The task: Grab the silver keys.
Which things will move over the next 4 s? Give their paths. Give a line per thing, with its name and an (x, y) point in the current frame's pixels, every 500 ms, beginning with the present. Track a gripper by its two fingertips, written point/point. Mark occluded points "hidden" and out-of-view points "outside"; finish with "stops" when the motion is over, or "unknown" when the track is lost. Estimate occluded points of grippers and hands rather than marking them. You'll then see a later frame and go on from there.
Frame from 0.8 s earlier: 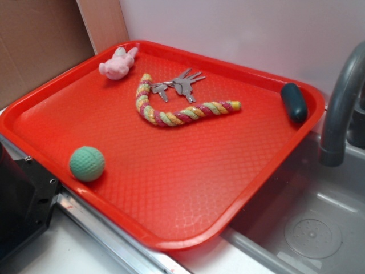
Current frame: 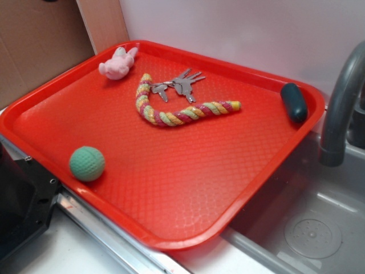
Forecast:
silver keys: (178, 86) (178, 86) (178, 86) (178, 86) (178, 86) (178, 86) (182, 85) (175, 86) (129, 65)
robot's right gripper: outside (108, 32)/(110, 35) (115, 33)/(117, 42) (116, 32)/(118, 42) (167, 73)/(172, 84) (170, 83)/(174, 97) (177, 91)/(180, 100) (177, 96)/(179, 101) (128, 42)/(132, 44)

